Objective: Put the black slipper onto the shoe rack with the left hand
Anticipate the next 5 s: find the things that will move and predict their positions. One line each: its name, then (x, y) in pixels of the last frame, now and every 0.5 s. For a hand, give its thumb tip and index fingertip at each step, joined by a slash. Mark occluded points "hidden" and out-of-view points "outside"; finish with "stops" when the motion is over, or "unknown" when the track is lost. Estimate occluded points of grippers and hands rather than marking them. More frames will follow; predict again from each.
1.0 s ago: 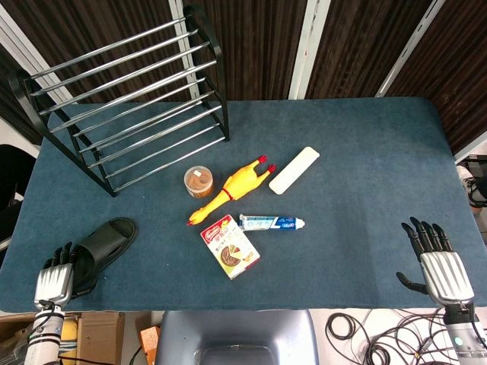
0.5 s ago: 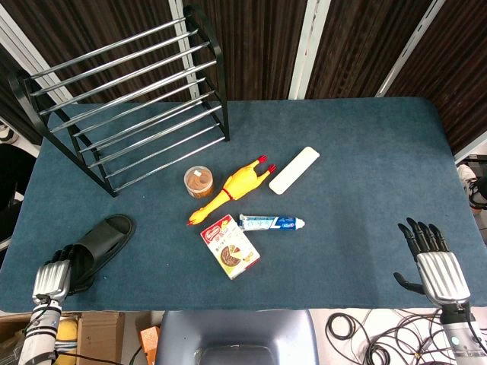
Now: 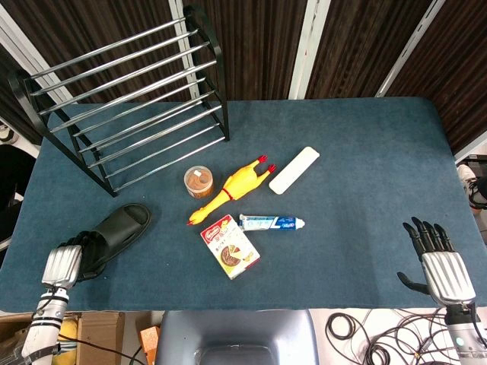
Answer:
black slipper: (110, 237) (135, 214) (146, 197) (149, 174) (144, 143) (139, 128) (129, 112) (128, 107) (136, 116) (141, 126) (142, 129)
left robot hand: (104, 265)/(93, 234) (129, 246)/(114, 214) (143, 227)/(128, 197) (147, 207)/(130, 177) (146, 176)/(124, 152) (144, 161)/(119, 138) (137, 144)/(111, 123) (138, 140)/(111, 120) (146, 139)/(121, 122) (153, 139)/(130, 113) (165, 150)/(156, 127)

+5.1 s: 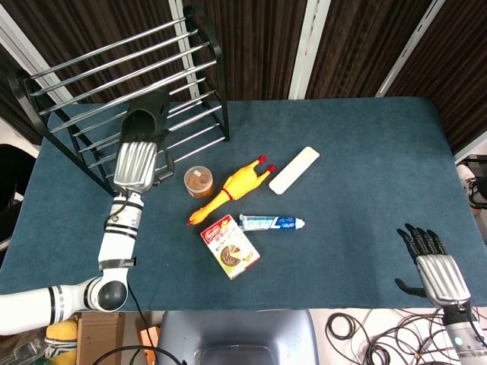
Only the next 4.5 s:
black slipper: (142, 129) (142, 129) (142, 129) (140, 128) (135, 128) (130, 127) (120, 124) (120, 125) (126, 126) (126, 126)
left robot hand: (167, 152)/(162, 131) (190, 146)/(197, 123) (191, 138)/(192, 115) (179, 135)/(178, 112) (172, 133)/(170, 109) (166, 128)/(163, 104) (156, 123)/(150, 99) (164, 123)/(159, 99) (177, 142)/(177, 119) (144, 219)/(143, 178)

